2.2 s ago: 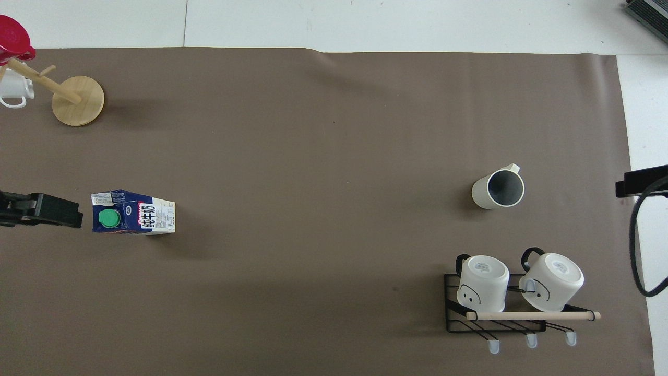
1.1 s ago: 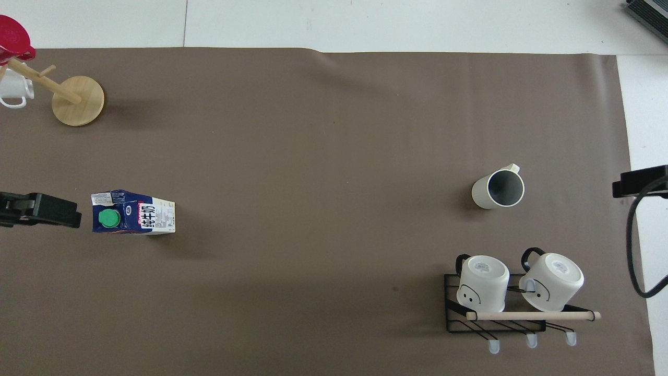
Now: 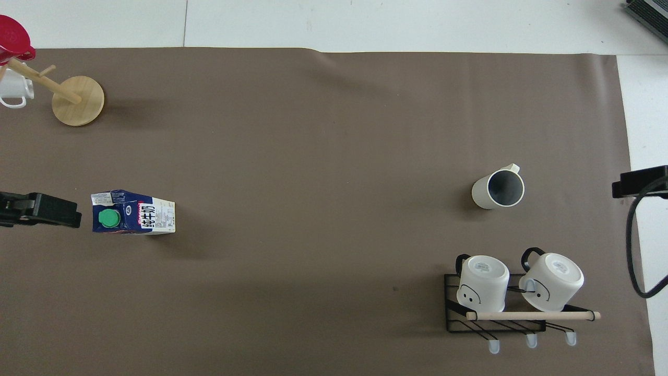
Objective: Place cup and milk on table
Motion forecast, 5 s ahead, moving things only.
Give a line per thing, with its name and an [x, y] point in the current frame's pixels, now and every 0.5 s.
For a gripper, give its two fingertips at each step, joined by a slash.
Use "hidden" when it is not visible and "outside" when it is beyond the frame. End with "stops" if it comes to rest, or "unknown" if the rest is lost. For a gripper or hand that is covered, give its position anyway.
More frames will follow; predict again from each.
robot's right gripper: outside/[618, 190] outside/[619, 190] [665, 194]/[602, 192] [613, 176]/[556, 175] [555, 165]/[507, 166] [520, 170]/[478, 172] [509, 181]/[470, 183] [505, 184]/[469, 186] [492, 186]/[478, 186] [484, 185]/[482, 185] [485, 177]/[484, 177]

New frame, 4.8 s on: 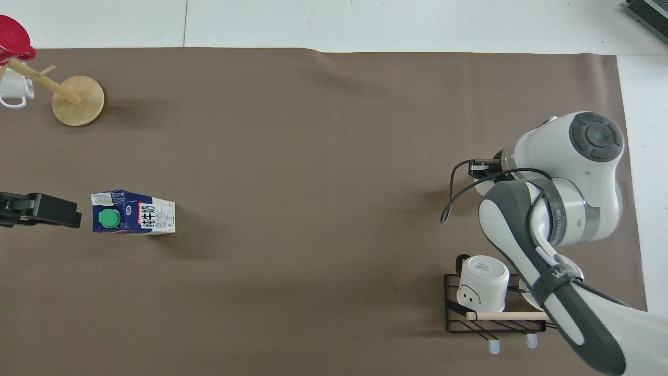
white cup with dark interior: [500, 181] [486, 186] [430, 202] [412, 207] hidden hidden hidden hidden hidden [357, 225] [357, 225]
robot's left gripper: [73, 220]/[10, 220] [73, 220]/[10, 220] [73, 220]/[10, 220] [72, 220]/[9, 220] [73, 220]/[10, 221] [88, 216]/[31, 219] [115, 205]/[65, 206] [124, 212]/[75, 212] [131, 215]/[84, 215] [137, 216]/[91, 216] [139, 216]/[98, 215]
robot's right gripper: [485, 177]/[484, 177] [472, 179]/[470, 179] [414, 196]/[412, 196] [371, 207]/[369, 207] [348, 217]/[347, 216] [346, 217]/[345, 217] [344, 222]/[343, 222] [347, 223]/[342, 222] [354, 223]/[336, 219] [369, 206]/[329, 195] [429, 190]/[385, 183]

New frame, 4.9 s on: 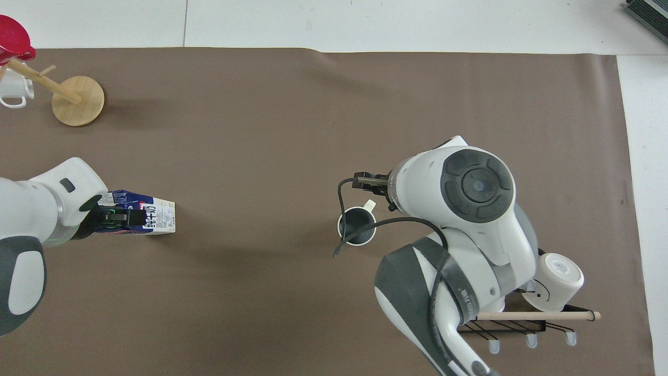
blue and white milk carton: [134, 213] [134, 213] [134, 213] [137, 209] [146, 207] [224, 212] [262, 213] [278, 213] [290, 218] [293, 228] [293, 229]
robot's left gripper: [139, 216]/[98, 215] [137, 216]/[101, 215] [134, 215]/[104, 214] [130, 209]/[99, 208] [191, 214]/[159, 217] [227, 212]/[196, 214] [279, 210]/[251, 212] [289, 210]/[261, 213] [298, 216]/[269, 219] [302, 216]/[263, 219] [305, 216]/[260, 220]
robot's right gripper: [415, 193]/[372, 185] [509, 177]/[462, 172] [594, 183]/[542, 176] [648, 185]/[588, 176] outside/[637, 185] outside/[610, 183] outside/[624, 191] stops

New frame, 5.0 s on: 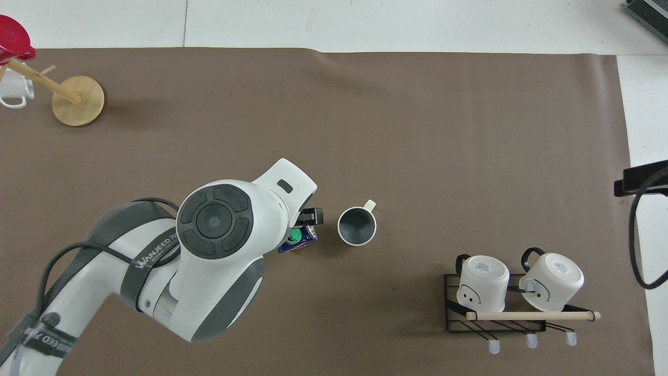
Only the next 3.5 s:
robot's left gripper: [305, 216]/[260, 220] [290, 212]/[240, 219] [207, 201]/[152, 210] [125, 192]/[66, 194] [84, 186]/[21, 187] [69, 185]/[6, 189] [71, 189]/[8, 192] [81, 190]/[19, 192]

